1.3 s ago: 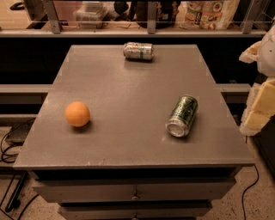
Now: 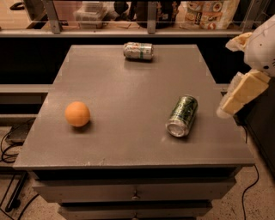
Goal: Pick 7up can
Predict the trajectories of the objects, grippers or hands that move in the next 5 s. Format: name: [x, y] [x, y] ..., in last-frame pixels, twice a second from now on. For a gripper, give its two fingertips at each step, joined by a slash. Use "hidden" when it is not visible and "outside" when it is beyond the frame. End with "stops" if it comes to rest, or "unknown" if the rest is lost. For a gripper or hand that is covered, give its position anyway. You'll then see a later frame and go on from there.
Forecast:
robot gripper: [221, 114]/[226, 46] [201, 97]/[214, 37] [184, 84]/[200, 32] [172, 76]/[189, 31] [165, 73]/[183, 32] [157, 72]/[174, 31] [147, 70]/[163, 32] [141, 69]/[159, 34] [137, 69]/[157, 37] [136, 68]/[155, 39] [134, 68]/[153, 42]

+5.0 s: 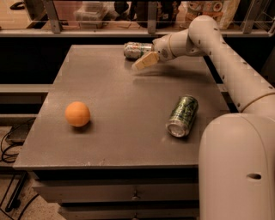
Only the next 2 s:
silver 7up can: [138, 51] [134, 53] [133, 51] [131, 42] [128, 23]
robot gripper: [134, 68]/[153, 42] [134, 63]/[145, 45] [135, 57]/[141, 45] [134, 48]/[141, 35] [133, 32]/[139, 14]

